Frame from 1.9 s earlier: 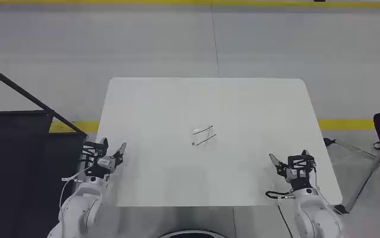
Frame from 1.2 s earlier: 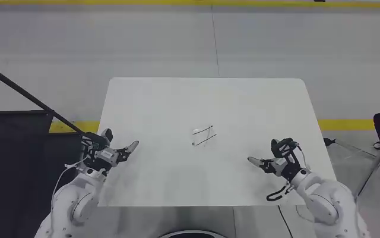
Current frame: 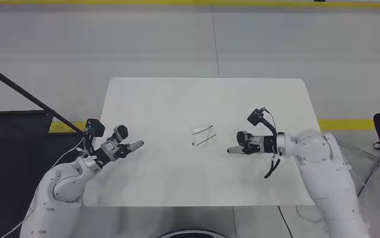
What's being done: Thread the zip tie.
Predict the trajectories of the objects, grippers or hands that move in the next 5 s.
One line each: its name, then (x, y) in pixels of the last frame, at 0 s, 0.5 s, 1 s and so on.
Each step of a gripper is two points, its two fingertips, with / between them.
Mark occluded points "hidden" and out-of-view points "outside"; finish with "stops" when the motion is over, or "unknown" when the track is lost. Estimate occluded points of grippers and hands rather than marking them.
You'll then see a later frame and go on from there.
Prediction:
robot's left gripper: (124, 127)/(143, 144) (125, 129)/(142, 146) (127, 129)/(142, 145) (127, 130)/(142, 145) (127, 130)/(142, 145) (127, 130)/(142, 145) (127, 130)/(142, 145) (127, 129)/(142, 145) (127, 129)/(142, 145) (127, 129)/(142, 145) (144, 130)/(151, 152)
robot's right gripper: (228, 152)/(238, 137) (224, 142)/(233, 133) (218, 136)/(230, 135) (216, 132)/(224, 133) (214, 132)/(222, 134) (213, 132)/(219, 134) (214, 133)/(216, 133) (212, 133)/(216, 134) (213, 134)/(214, 134) (213, 130)/(213, 130) (210, 127)/(210, 127)

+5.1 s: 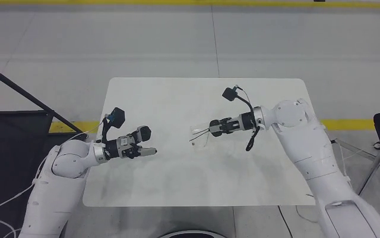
black zip tie: (200, 135) (198, 139) (190, 149) (187, 151) (185, 154) (184, 154) (184, 154) (186, 154) (182, 139) (182, 130) (185, 126)
robot's left gripper: (149, 130)/(155, 152) (153, 131)/(160, 155) (176, 132)/(176, 160) (178, 134)/(177, 161) (189, 142)/(189, 158) (192, 146)/(192, 154) (192, 146)/(192, 152) (192, 148)/(192, 149) (185, 126)/(185, 126) (186, 117)/(186, 118) (191, 113)/(192, 113)
robot's right gripper: (209, 129)/(209, 129) (208, 133)/(208, 133) (197, 143)/(197, 143) (195, 144)/(195, 144) (194, 147)/(194, 147) (192, 147)/(192, 147) (192, 147)/(192, 147) (192, 146)/(193, 145) (196, 143)/(202, 131) (191, 145)/(198, 132) (184, 140)/(188, 132)

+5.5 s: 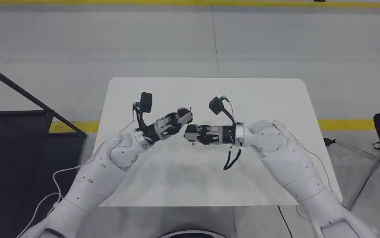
black zip tie: (189, 121) (189, 121) (188, 122) (186, 122) (180, 122) (175, 122) (174, 118) stops
robot's left gripper: (192, 112)/(192, 112) (192, 112)/(192, 113) (191, 111)/(192, 114) (191, 112)/(191, 112) (183, 108)/(183, 108) (176, 115)/(176, 115) (173, 108)/(173, 108) stops
robot's right gripper: (184, 136)/(186, 132) (185, 134)/(185, 134) (185, 135)/(185, 135) (185, 135)/(185, 135) (190, 136)/(195, 129) (203, 131)/(220, 126) (201, 128)/(226, 124) (209, 125)/(219, 124) (208, 124)/(219, 123) (209, 124)/(215, 123) (208, 124)/(214, 123)

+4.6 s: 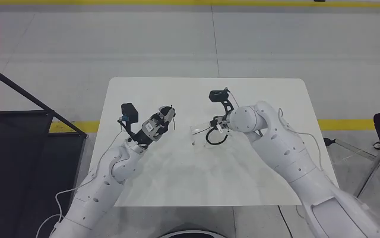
black zip tie: (174, 117) (174, 117) (174, 117) (174, 117) (175, 117) (178, 119) (180, 121) (182, 123) (183, 125) (185, 127) (186, 129)
robot's left gripper: (173, 108)/(173, 108) (173, 108)/(173, 108) (173, 108)/(173, 108) (173, 108)/(173, 108) (175, 108)/(175, 108) (177, 110)/(178, 110) (179, 111)/(180, 111) (182, 115)/(182, 115) (185, 118)/(185, 118) (185, 120)/(185, 120) (185, 122)/(185, 122)
robot's right gripper: (209, 124)/(214, 123) (208, 124)/(214, 123) (209, 125)/(213, 125) (211, 122)/(211, 122) (215, 123)/(216, 123) (217, 126)/(218, 126) (217, 124)/(217, 124) (217, 127)/(218, 127) (216, 128)/(216, 128) stops

